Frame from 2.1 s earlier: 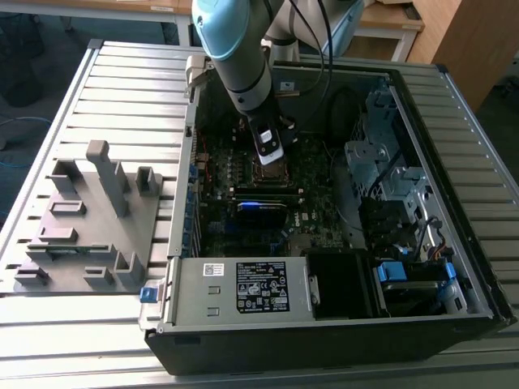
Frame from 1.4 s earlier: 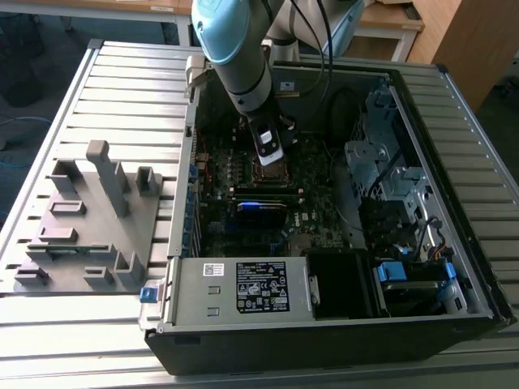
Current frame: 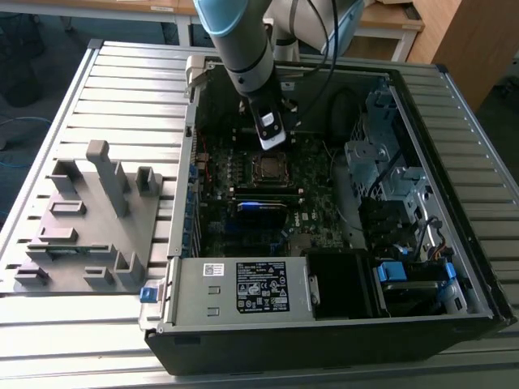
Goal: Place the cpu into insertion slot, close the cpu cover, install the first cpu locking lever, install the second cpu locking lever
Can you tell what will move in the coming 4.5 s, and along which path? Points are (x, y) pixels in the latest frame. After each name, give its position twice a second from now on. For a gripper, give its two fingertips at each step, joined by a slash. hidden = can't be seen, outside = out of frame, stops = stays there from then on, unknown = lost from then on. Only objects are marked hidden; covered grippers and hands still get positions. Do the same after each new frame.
black robot gripper: (277, 144)/(281, 143) (277, 143)/(281, 142) (277, 143)/(281, 141) (275, 144)/(279, 142) (273, 146)/(276, 144) (269, 149)/(272, 148) (267, 153)/(270, 151) (264, 156)/(268, 155) stops

